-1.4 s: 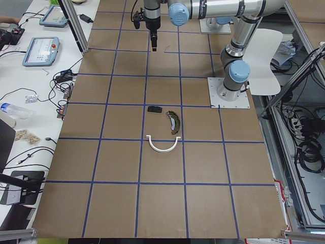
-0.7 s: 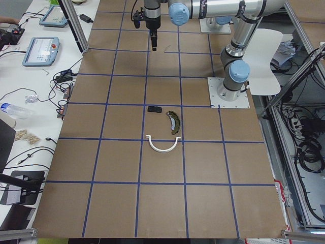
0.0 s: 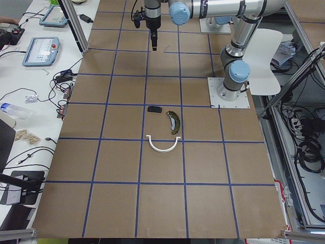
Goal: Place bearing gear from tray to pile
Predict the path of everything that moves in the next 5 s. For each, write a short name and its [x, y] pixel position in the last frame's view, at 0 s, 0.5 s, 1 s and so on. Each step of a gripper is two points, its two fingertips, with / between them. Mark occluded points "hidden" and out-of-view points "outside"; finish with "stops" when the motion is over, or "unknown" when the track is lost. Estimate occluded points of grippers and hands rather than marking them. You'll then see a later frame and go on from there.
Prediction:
robot's right gripper: outside outside outside outside outside outside outside outside outside outside [144, 11]/[144, 11]

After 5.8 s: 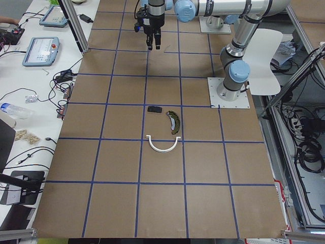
small black bearing gear: [150, 49] [150, 54] [150, 58] [150, 59] [150, 59] [150, 59] [150, 59] [150, 59] [150, 59] [150, 59] [144, 65]
robot's left gripper: [158, 50]/[157, 40] [158, 50]/[157, 40] [157, 56]/[156, 46] [149, 57]/[149, 47] [147, 57]/[148, 49] [147, 61]/[148, 53] [147, 63]/[149, 55] [149, 62]/[151, 56] [150, 63]/[151, 58] [150, 62]/[151, 60] [145, 64]/[145, 62]
robot's right gripper: [151, 50]/[152, 50] [151, 51]/[152, 48] [142, 25]/[143, 19] outside outside outside outside outside outside stops

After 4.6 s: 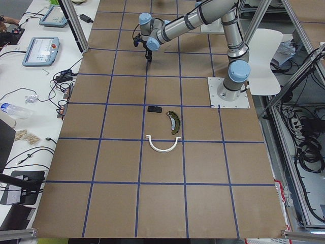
small black bearing gear: [150, 59] [142, 67] [139, 77] [143, 94] [148, 111] [151, 115] [154, 117] [156, 118] stops
small black bearing gear: hidden hidden hidden hidden hidden hidden hidden [146, 20] [147, 38] hidden hidden
robot's left gripper: [150, 62]/[151, 60] [143, 65]/[144, 63] [138, 79]/[138, 76] [142, 100]/[143, 97] [149, 115]/[149, 112] [154, 118]/[155, 115] [156, 119]/[157, 115] [155, 121]/[156, 112] [144, 117]/[145, 105] [137, 102]/[139, 91] [135, 85]/[137, 74]
robot's right gripper: outside outside outside outside outside outside [145, 2]/[145, 1] [146, 21]/[146, 20] [148, 43]/[149, 41] [146, 45]/[148, 41] [140, 32]/[143, 25]

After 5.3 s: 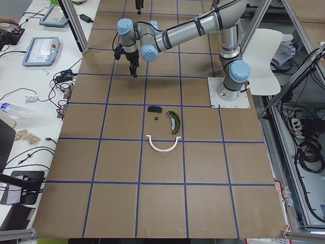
small black bearing gear: hidden [152, 57] [152, 57] [152, 57] [152, 57] [152, 57] [150, 57] [146, 57] [143, 73] [141, 94] [142, 110]
robot's left gripper: [136, 77]/[138, 67] [140, 63]/[144, 54] [146, 58]/[151, 49] [148, 60]/[153, 52] [149, 59]/[154, 53] [150, 59]/[154, 54] [152, 58]/[153, 56] [148, 57]/[149, 56] [137, 72]/[137, 71] [137, 100]/[138, 98] [144, 111]/[145, 110]
robot's right gripper: [140, 15]/[143, 9] outside outside outside outside outside outside outside outside outside outside

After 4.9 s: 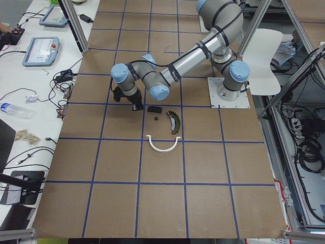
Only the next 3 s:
small black bearing gear: [140, 108] [147, 114] [153, 120] [153, 122] [152, 124] stops
robot's left gripper: [142, 110]/[142, 108] [149, 118]/[149, 116] [154, 120]/[154, 119] [155, 123]/[156, 121] [153, 125]/[155, 115] stops

